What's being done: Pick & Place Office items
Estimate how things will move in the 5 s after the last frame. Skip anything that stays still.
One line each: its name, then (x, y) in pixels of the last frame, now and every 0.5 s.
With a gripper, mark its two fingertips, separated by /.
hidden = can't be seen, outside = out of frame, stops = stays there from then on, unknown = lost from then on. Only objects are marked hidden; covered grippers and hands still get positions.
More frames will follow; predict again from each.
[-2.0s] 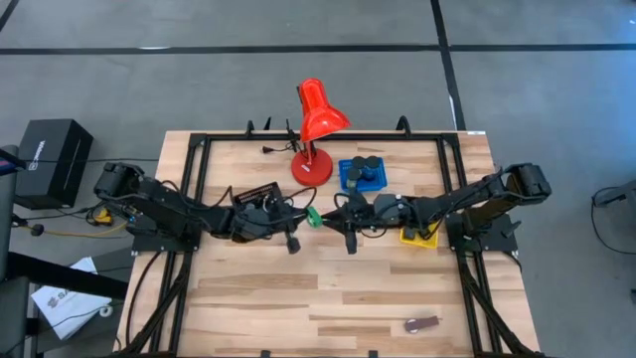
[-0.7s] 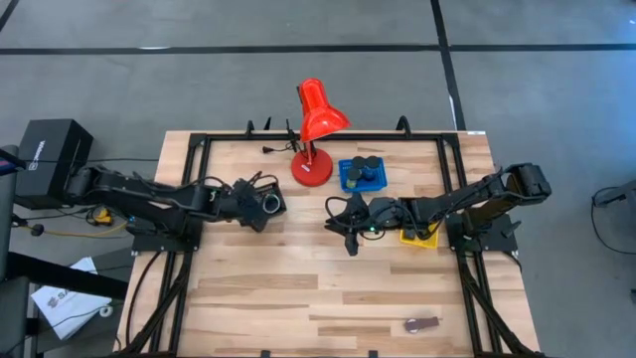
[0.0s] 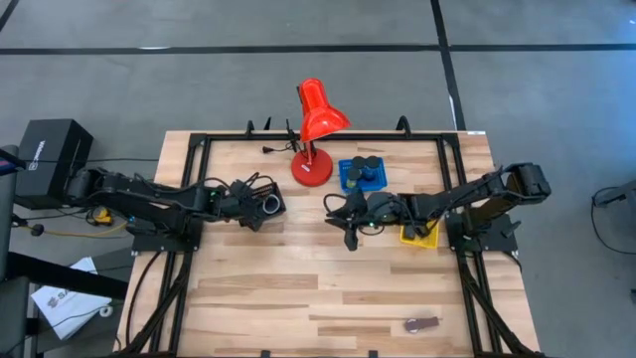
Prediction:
robot's left gripper: (252, 203)/(256, 206) (264, 198)/(268, 201) (272, 202)/(275, 205) (272, 202)/(275, 205) (272, 202)/(276, 205) (274, 201)/(277, 204) stops
robot's right gripper: (325, 220)/(326, 216) (324, 226)/(325, 221) (324, 248)/(323, 236) (336, 303)/(333, 290) (393, 331)/(392, 318) (426, 335)/(423, 322) (419, 320)/(417, 308) (401, 327)/(399, 320) (390, 307)/(390, 305) (381, 271)/(381, 270) (381, 253)/(381, 253)

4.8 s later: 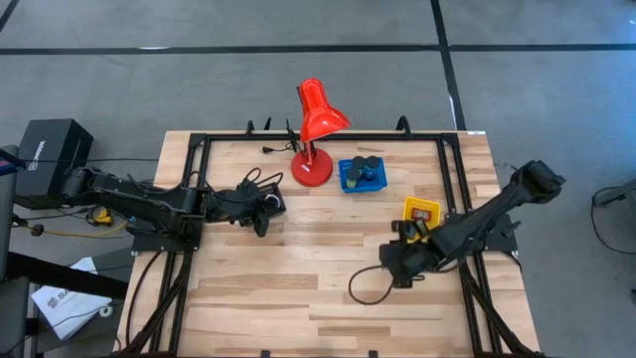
wristwatch with brown strap: hidden (372, 254) (366, 251) (359, 245) (352, 240) (345, 235) (325, 247) (320, 246) (318, 245) (319, 243) (318, 238)
robot's left gripper: (277, 204)/(280, 208) (277, 204)/(280, 208) (277, 204)/(280, 208) (285, 216)/(286, 221) (300, 228)/(300, 234) (309, 237)/(309, 243) (323, 234)/(323, 246) (322, 232)/(322, 247) (322, 237)/(322, 243) stops
robot's right gripper: (384, 255)/(384, 254) (368, 247)/(368, 246) (361, 244)/(361, 243) (360, 243)/(360, 242) (346, 230)/(347, 229) (338, 229)/(338, 228) (319, 242)/(319, 241) (315, 241)/(315, 240) (312, 240)/(312, 238) (313, 243)/(313, 239) (315, 252)/(316, 240)

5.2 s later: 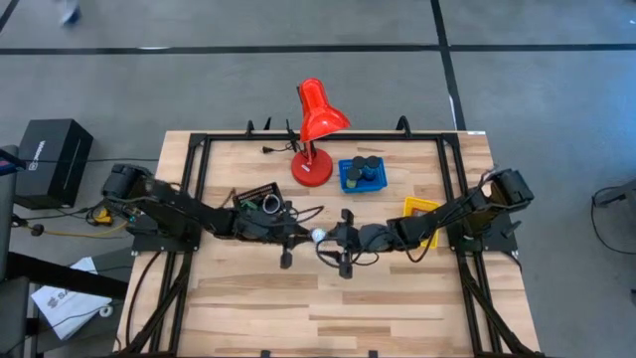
wristwatch with brown strap: (317, 236) (287, 211) (268, 201) (263, 202) (262, 207) stops
robot's left gripper: (317, 234)/(317, 236) (283, 211)/(283, 213) (266, 201)/(267, 203) (259, 197)/(262, 201) (258, 196)/(264, 204) (267, 196)/(270, 202) (261, 189)/(261, 189) (256, 196)/(256, 196) stops
robot's right gripper: (317, 253)/(318, 240) (323, 256)/(325, 243) (323, 252)/(325, 241) (321, 245)/(324, 234) (321, 245)/(324, 234) (320, 238)/(323, 228) (338, 220)/(338, 219) (371, 232)/(370, 230) (386, 232)/(386, 231) (399, 229)/(398, 228) (403, 231)/(403, 230)

